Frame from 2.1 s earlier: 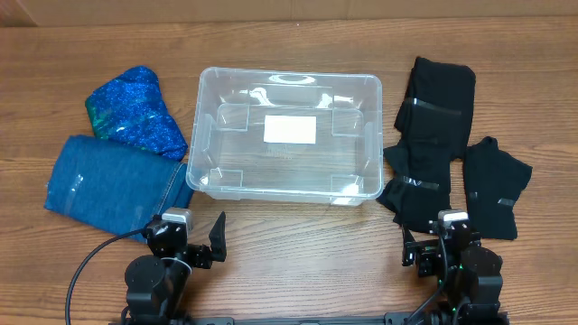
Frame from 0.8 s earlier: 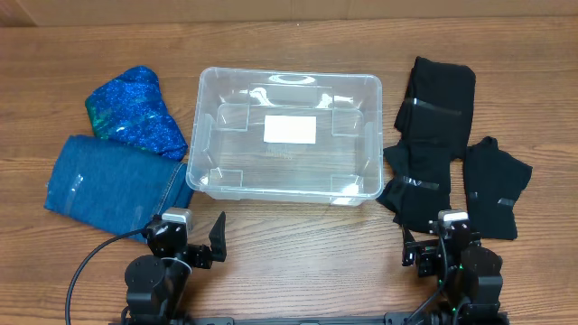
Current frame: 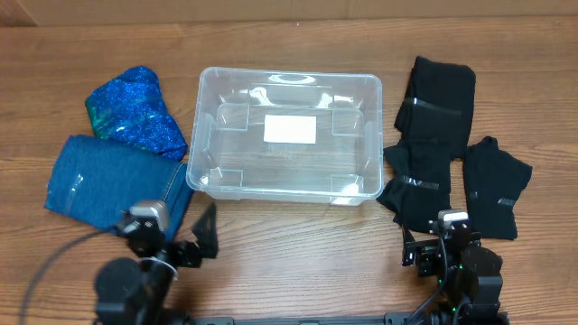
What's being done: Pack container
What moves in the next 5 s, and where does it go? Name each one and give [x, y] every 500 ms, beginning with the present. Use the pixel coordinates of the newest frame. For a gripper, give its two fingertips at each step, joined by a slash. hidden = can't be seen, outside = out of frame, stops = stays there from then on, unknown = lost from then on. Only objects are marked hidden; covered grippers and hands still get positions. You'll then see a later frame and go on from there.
folded blue jeans: [118, 190] [118, 190] [124, 188] [133, 185] [149, 86] [294, 114] [308, 144] [292, 147] stops
blue sequin cloth: [135, 114] [135, 114] [140, 112] [146, 110] [146, 120] [146, 122] [146, 122] [146, 122] [149, 122] [170, 108] [222, 88]
robot's left gripper: [166, 203]/[212, 204] [54, 149]/[102, 123] [34, 201]/[57, 172] [81, 162]/[82, 160] [62, 33]/[65, 31] [282, 71]/[284, 68] [264, 107]/[283, 87] [118, 100]/[158, 67] [112, 132]/[139, 111] [134, 115]/[135, 114] [252, 73]/[252, 73]

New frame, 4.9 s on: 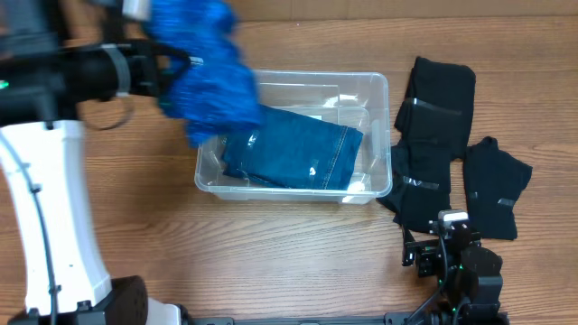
blue sequin cloth: [206, 70] [265, 137] [254, 136] stops
small black folded garment: [418, 184] [418, 184] [418, 184] [418, 184] [418, 184] [417, 183] [360, 142] [324, 143] stops
small black folded garment: [494, 188] [494, 188] [494, 188] [494, 188] [494, 188] [494, 188] [494, 188] [494, 188] [494, 188] [492, 181] [352, 113]
robot's left gripper: [191, 57]/[191, 57] [257, 121]/[258, 121] [196, 101]/[239, 92] [248, 118]/[250, 117] [78, 119]/[138, 93] stops
robot's right gripper: [406, 230]/[452, 221] [406, 230]/[452, 221] [406, 230]/[452, 221] [365, 236]/[392, 219] [418, 157]/[460, 174] [419, 179]/[439, 192] [407, 128]/[410, 129] [357, 104]/[395, 124] [522, 168]/[543, 208] [499, 168]/[501, 171] [366, 105]/[367, 106]

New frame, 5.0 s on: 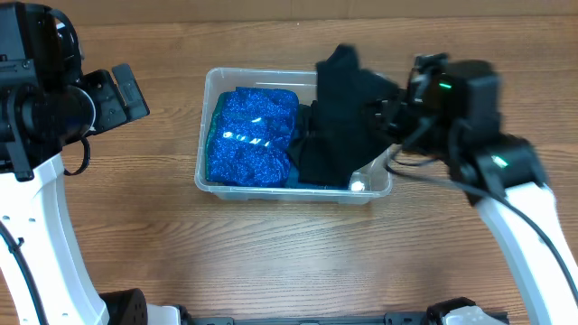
small black folded garment: [352, 113] [332, 138] [337, 140] [335, 138] [335, 138] hidden hidden hidden hidden hidden hidden
large black folded garment: [437, 107] [437, 107] [437, 107] [437, 107] [424, 111] [376, 124] [327, 137] [335, 140] stops
robot's right gripper: [366, 105]/[367, 106] [363, 99]/[375, 103] [352, 134]/[358, 134] [456, 70]/[499, 94] [453, 108]/[464, 118] [428, 84]/[430, 85] [343, 123]/[368, 135] [334, 125]/[337, 126] [338, 130]/[394, 125] [460, 157]/[529, 154] [407, 202]/[454, 200]

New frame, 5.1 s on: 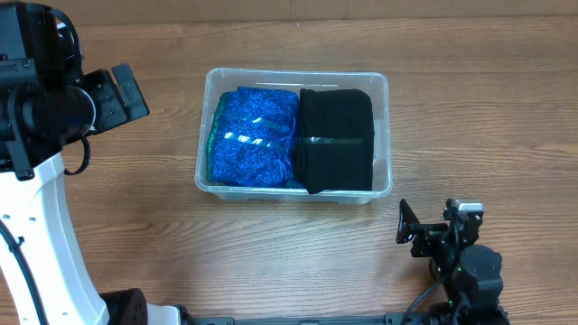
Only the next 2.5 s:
robot's left gripper: [77, 120]/[137, 93] [77, 120]/[137, 93] [81, 124]/[144, 109] [163, 209]/[210, 209] stops

